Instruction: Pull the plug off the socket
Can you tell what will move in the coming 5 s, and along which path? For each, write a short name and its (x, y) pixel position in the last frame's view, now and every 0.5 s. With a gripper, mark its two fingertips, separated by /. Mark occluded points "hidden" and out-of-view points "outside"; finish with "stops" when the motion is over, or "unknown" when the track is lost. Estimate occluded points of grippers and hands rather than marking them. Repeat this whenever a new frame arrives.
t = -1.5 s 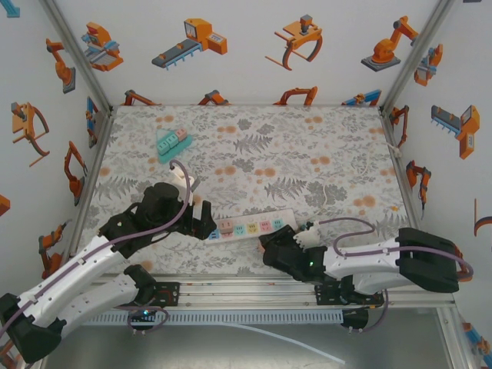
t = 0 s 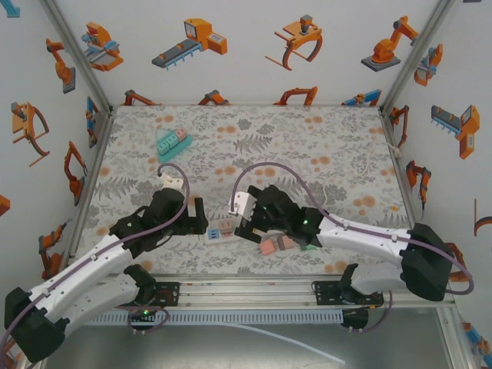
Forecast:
dusty pink cube plug: (225, 226) (225, 226) (225, 226) (225, 226) (225, 226) (224, 224) (228, 219) (254, 223) (281, 228) (291, 239) (290, 254)
robot's left gripper: (178, 210)/(205, 210) (179, 219)/(203, 215) (184, 220)/(205, 217) (187, 224)/(207, 221) (191, 222)/(211, 219) (193, 221)/(213, 219) (193, 221)/(213, 219) (198, 200)/(219, 201) (228, 195)/(244, 206) (234, 195)/(248, 211) (229, 190)/(246, 205)
robot's right gripper: (233, 224)/(242, 199) (215, 229)/(214, 208) (214, 232)/(213, 219) (214, 232)/(214, 223) (214, 231)/(213, 222) (214, 229)/(214, 221) (210, 219)/(210, 210) (227, 195)/(233, 189) (276, 202)/(283, 202) (294, 235)/(299, 239) (289, 241)/(294, 246)

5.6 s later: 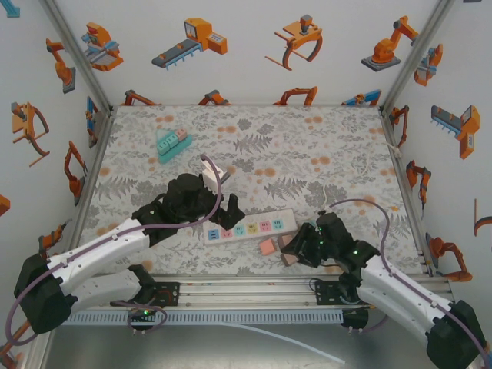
teal triangular socket: (171, 145) (171, 145) (171, 145) (171, 145) (204, 155) (236, 164) (253, 181) (255, 189) (257, 190) (261, 194) (263, 198)
dusty pink cube plug: (181, 134) (181, 134) (181, 134) (181, 134) (214, 145) (248, 156) (266, 173) (268, 181) (271, 183) (275, 187) (276, 194)
teal cube plug: (171, 140) (171, 140) (171, 140) (171, 140) (204, 150) (237, 161) (256, 178) (258, 186) (260, 189) (264, 192) (265, 198)
teal cube plug: (163, 147) (163, 147) (163, 147) (163, 147) (195, 156) (227, 166) (244, 183) (246, 192) (249, 195) (253, 198) (253, 202)
robot's left gripper: (228, 189)/(245, 204) (203, 174)/(227, 182) (145, 122)/(167, 115) (148, 139)/(159, 129) (174, 132)/(181, 126) (223, 146)/(231, 146) (245, 170)/(252, 173) (240, 165)/(252, 172) (250, 161)/(258, 164) (266, 164)/(273, 168) (281, 178)/(288, 185)
robot's right gripper: (289, 240)/(298, 247) (290, 204)/(305, 206) (280, 184)/(296, 183) (293, 188)/(310, 188) (292, 188)/(309, 189) (292, 188)/(308, 190) (292, 187)/(308, 189) (288, 185)/(306, 183) stops

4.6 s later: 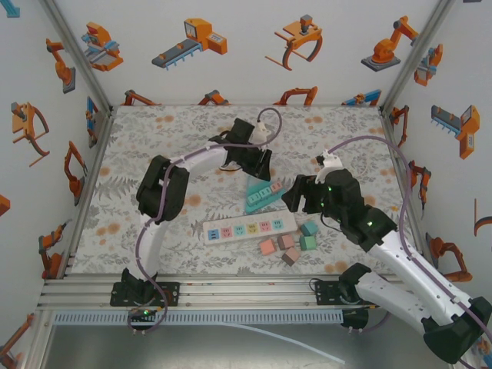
dusty pink cube plug: (276, 188) (276, 196) (277, 201) (277, 201) (276, 201) (275, 200) (275, 200) (276, 196) (279, 189) (283, 183) hidden
teal cube plug: (265, 193) (265, 200) (264, 204) (264, 204) (264, 203) (263, 201) (263, 201) (263, 201) (262, 199) stops
robot's left gripper: (269, 167)/(276, 171) (280, 178)/(288, 186) (266, 150)/(280, 158) (233, 160)/(247, 161) (242, 172)/(256, 173) (250, 183)/(264, 185) (255, 184)/(267, 187) (256, 186)/(267, 188) (255, 185)/(266, 187) (249, 181)/(261, 182) (238, 161)/(250, 165)
robot's right gripper: (288, 182)/(306, 182) (289, 183)/(306, 183) (280, 188)/(296, 174) (270, 202)/(270, 182) (267, 204)/(265, 189) (266, 205)/(265, 195) (265, 203)/(264, 195) (265, 202)/(264, 194) (260, 193)/(260, 184) (267, 176)/(271, 168) (284, 180)/(291, 181)

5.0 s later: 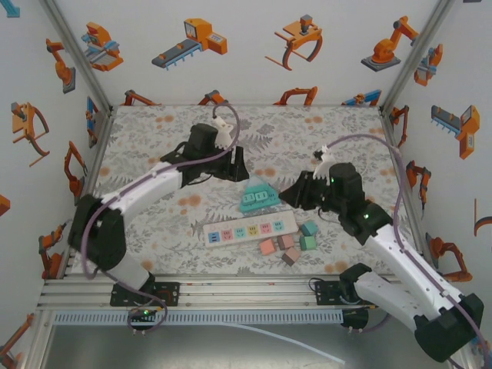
robot's left gripper: (237, 161)/(250, 165) (235, 201)/(246, 221) (229, 210)/(239, 241) (223, 210)/(235, 240) (223, 209)/(235, 239) (223, 208)/(235, 238) (216, 191)/(237, 214) (201, 168)/(227, 173) (211, 161)/(234, 160) (221, 170)/(242, 169) (233, 173)/(251, 169)
robot's right gripper: (284, 181)/(291, 182) (270, 244)/(276, 246) (267, 246)/(273, 248) (267, 242)/(274, 245) (265, 241)/(275, 245) (273, 239)/(284, 243) (286, 201)/(308, 201) (262, 183)/(280, 162) (254, 201)/(254, 177) (254, 205)/(251, 191) (252, 202)/(251, 194)

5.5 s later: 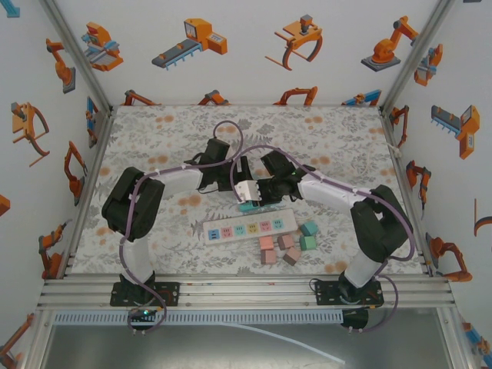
teal cube plug: hidden hidden hidden (263, 193) (264, 192) (254, 210) (247, 231) (242, 248) stops
robot's left gripper: (239, 179)/(254, 176) (243, 179)/(257, 178) (244, 180)/(258, 179) (243, 179)/(257, 178) (237, 173)/(252, 173) (230, 157)/(248, 162) (211, 186)/(227, 209) (208, 213)/(216, 243) (208, 211)/(215, 242) (207, 211)/(215, 241) (206, 203)/(218, 232)
robot's right gripper: (252, 202)/(251, 193) (252, 202)/(250, 193) (254, 202)/(252, 194) (253, 198)/(252, 189) (257, 193)/(259, 183) (254, 194)/(259, 188) (235, 232)/(242, 230) (241, 236)/(248, 237) (239, 231)/(251, 235) (242, 231)/(257, 236) (250, 226)/(266, 228)

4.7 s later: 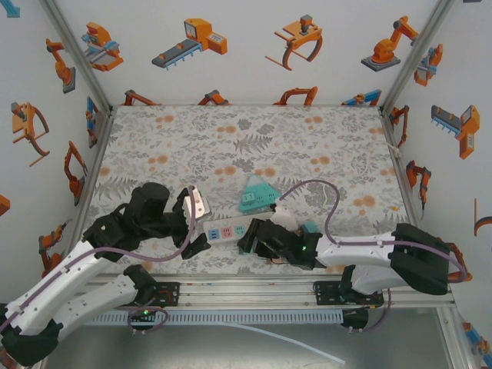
robot's left gripper: (207, 209)/(216, 240) (204, 195)/(221, 220) (198, 183)/(224, 192) (187, 176)/(211, 171) (192, 174)/(215, 168) (215, 169)/(232, 162) (237, 176)/(250, 172) (241, 180)/(252, 177) (244, 185)/(254, 183) stops
robot's right gripper: (245, 231)/(260, 235) (255, 215)/(274, 212) (260, 209)/(276, 188) (251, 206)/(252, 182) (243, 205)/(241, 191) (243, 205)/(242, 196) (243, 205)/(242, 196) (244, 205)/(242, 196) (244, 204)/(242, 195) (243, 204)/(242, 195) (242, 199)/(242, 190)

